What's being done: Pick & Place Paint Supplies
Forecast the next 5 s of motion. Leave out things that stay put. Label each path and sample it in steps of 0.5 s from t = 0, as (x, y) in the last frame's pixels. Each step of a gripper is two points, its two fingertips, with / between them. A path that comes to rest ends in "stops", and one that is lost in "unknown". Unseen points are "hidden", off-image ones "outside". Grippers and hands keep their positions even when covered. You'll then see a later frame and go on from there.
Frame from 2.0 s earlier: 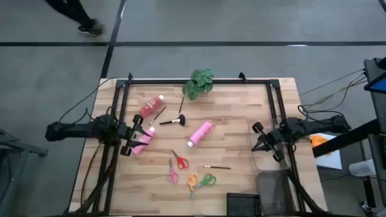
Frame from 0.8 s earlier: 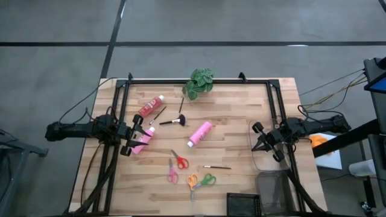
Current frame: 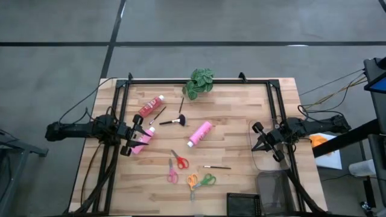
robot's right gripper: (252, 151)/(252, 151) (252, 151)/(252, 151) (249, 144)/(249, 144) (248, 129)/(248, 129) (233, 131)/(233, 131) (207, 138)/(207, 138) (195, 146)/(192, 141) (195, 149)/(189, 143) (191, 147)/(186, 141) (193, 147)/(187, 140) (193, 144)/(188, 138)

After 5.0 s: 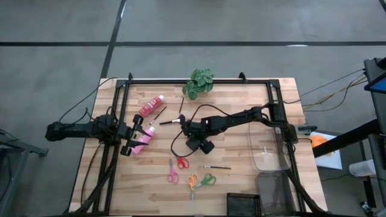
light pink paint bottle: (200, 134) (200, 134) hidden hidden (203, 133) (204, 133) (204, 133) hidden (212, 108) (239, 105) (248, 113)
robot's right gripper: (193, 144)/(188, 138) (193, 144)/(188, 138) (200, 142)/(195, 135) (199, 142)/(194, 136) (201, 143)/(195, 138) (202, 143)/(197, 137) (200, 141)/(198, 138) (197, 135)/(195, 131) (203, 109)/(203, 105) (235, 99)/(237, 95) (252, 106)/(254, 102)

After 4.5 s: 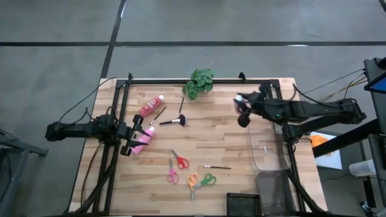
light pink paint bottle: (239, 105) (248, 113) (257, 121) (254, 125) (252, 127) (254, 128) stops
robot's right gripper: (235, 99)/(237, 95) (252, 106)/(254, 102) (254, 113)/(257, 110) (251, 116)/(254, 113) (249, 119)/(252, 115) (247, 120)/(253, 115) (247, 119)/(254, 111) (248, 111)/(255, 101) (222, 107)/(225, 94) (196, 111)/(195, 99) (194, 110)/(194, 97)

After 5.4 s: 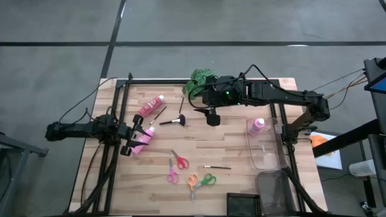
red paint bottle: (151, 106) (151, 106) (151, 106) (151, 106) (151, 106) (151, 106) (151, 106) (151, 106) (152, 106) (154, 105) (159, 104)
robot's left gripper: (151, 138)/(149, 145) (152, 132)/(150, 139) (152, 120)/(152, 123) (154, 102)/(158, 105) (155, 99)/(158, 102) (158, 95)/(161, 98) (155, 93)/(161, 99) (152, 97)/(159, 104) (150, 104)/(157, 110) (152, 106)/(156, 108) (160, 101)/(163, 102)

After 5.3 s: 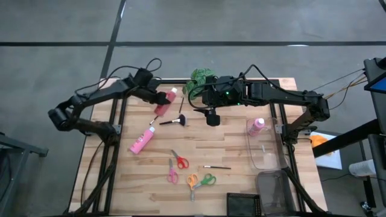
red paint bottle: (166, 102) (189, 116) (195, 121) (200, 127) (204, 132) stops
robot's left gripper: (167, 103)/(170, 103) (191, 114)/(194, 116) (200, 125)/(204, 126) (203, 130)/(208, 131) (202, 131)/(209, 132) (197, 126)/(207, 128) (177, 104)/(186, 108) (167, 100)/(168, 113) (167, 102)/(168, 114) (166, 105)/(168, 117) (166, 106)/(168, 118)

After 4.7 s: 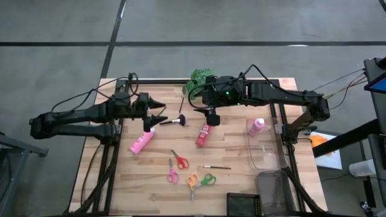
red paint bottle: (204, 133) (204, 133) (204, 133) (204, 133) (204, 133) (204, 133) (204, 132) (205, 128) (217, 118) (242, 117) (264, 122)
robot's right gripper: (194, 110)/(194, 97) (190, 108)/(193, 97) (190, 111)/(192, 99) (202, 128)/(197, 118) (207, 135)/(198, 129) (209, 136)/(200, 131) (207, 134)/(201, 130) (207, 133)/(202, 129) (216, 121)/(214, 114) (243, 127)/(245, 121) (261, 123)/(266, 121)

